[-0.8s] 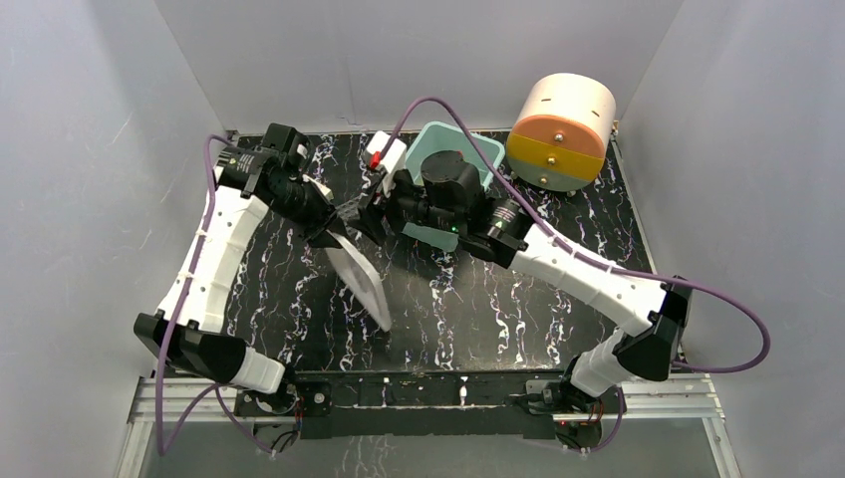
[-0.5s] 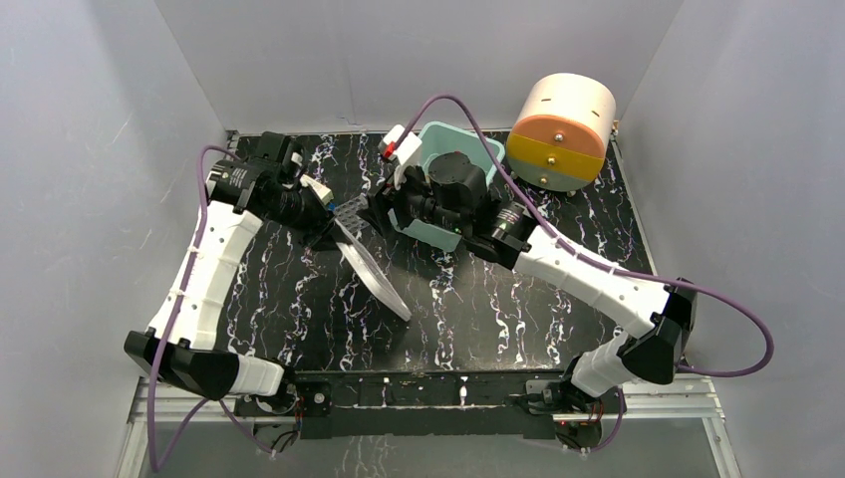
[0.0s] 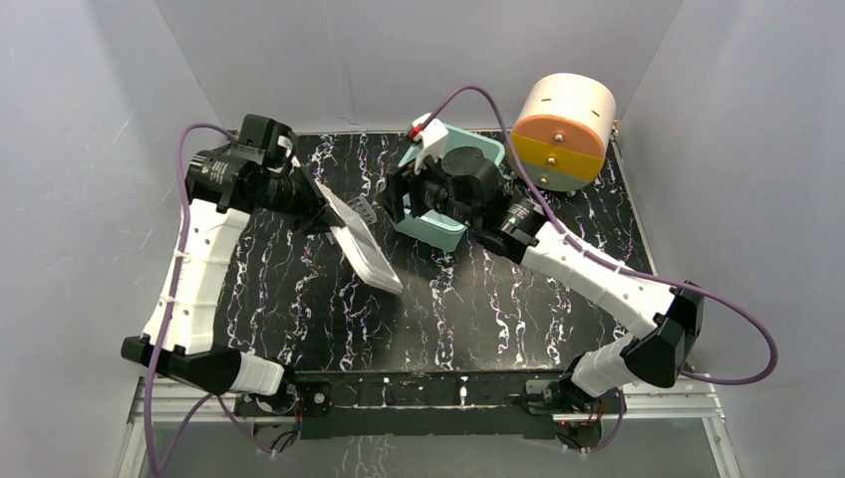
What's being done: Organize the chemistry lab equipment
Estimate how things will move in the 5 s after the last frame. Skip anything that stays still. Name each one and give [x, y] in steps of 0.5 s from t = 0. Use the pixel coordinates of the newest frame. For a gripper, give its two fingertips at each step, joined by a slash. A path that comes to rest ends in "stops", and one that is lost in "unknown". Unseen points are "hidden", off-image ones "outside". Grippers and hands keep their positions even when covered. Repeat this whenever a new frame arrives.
white plastic bin lid: [359, 239] [323, 183] [344, 133] [398, 105] [433, 126] [439, 139] [445, 150] [443, 157] [441, 167] stops
robot's left gripper: [340, 227]/[343, 224] [312, 183]/[315, 180] [331, 147]/[334, 144] [381, 115]/[382, 112] [415, 137]/[417, 134] [418, 147]/[419, 144] [432, 163]/[433, 160] [425, 168]/[426, 166] [419, 202]/[422, 192] [409, 233]/[416, 213] [380, 213]/[403, 188]
robot's right gripper: [376, 194]/[402, 178] [404, 167]/[431, 160] [436, 151]/[461, 153] [462, 149]/[486, 156] [480, 152]/[504, 161] [481, 164]/[504, 172] [487, 169]/[510, 178] [487, 176]/[510, 184] [486, 186]/[510, 193] [485, 183]/[509, 190] [474, 185]/[498, 190]

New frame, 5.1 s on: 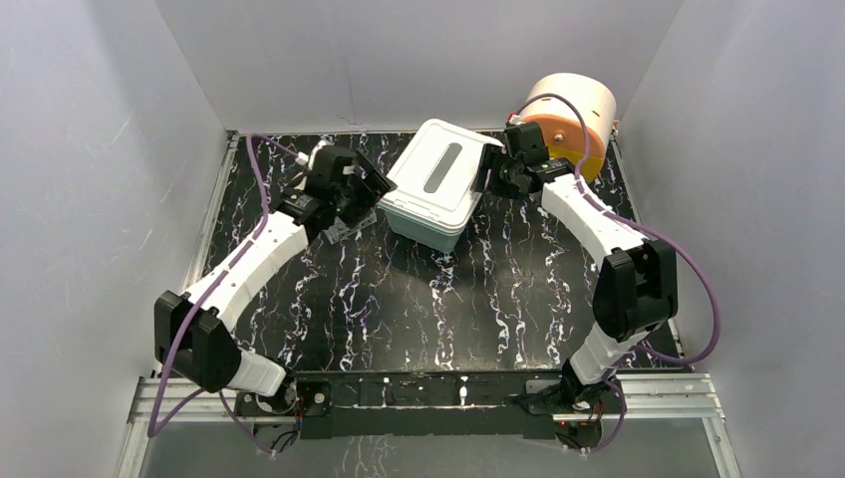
robot's left gripper: [370, 208]/[393, 185] [371, 204]/[397, 187] [374, 209]/[390, 199] [371, 208]/[389, 198] [373, 186]/[393, 176] [376, 195]/[393, 187] [379, 195]/[391, 189] [381, 195]/[392, 189] [378, 184]/[396, 176] [367, 173]/[393, 162] [337, 196]/[371, 179]
robot's right gripper: [474, 187]/[497, 192] [469, 192]/[492, 197] [467, 197]/[484, 199] [468, 195]/[487, 198] [464, 160]/[488, 161] [454, 161]/[481, 158] [456, 164]/[482, 164] [454, 161]/[480, 161] [451, 145]/[478, 144] [482, 162]/[511, 163] [494, 183]/[523, 185]

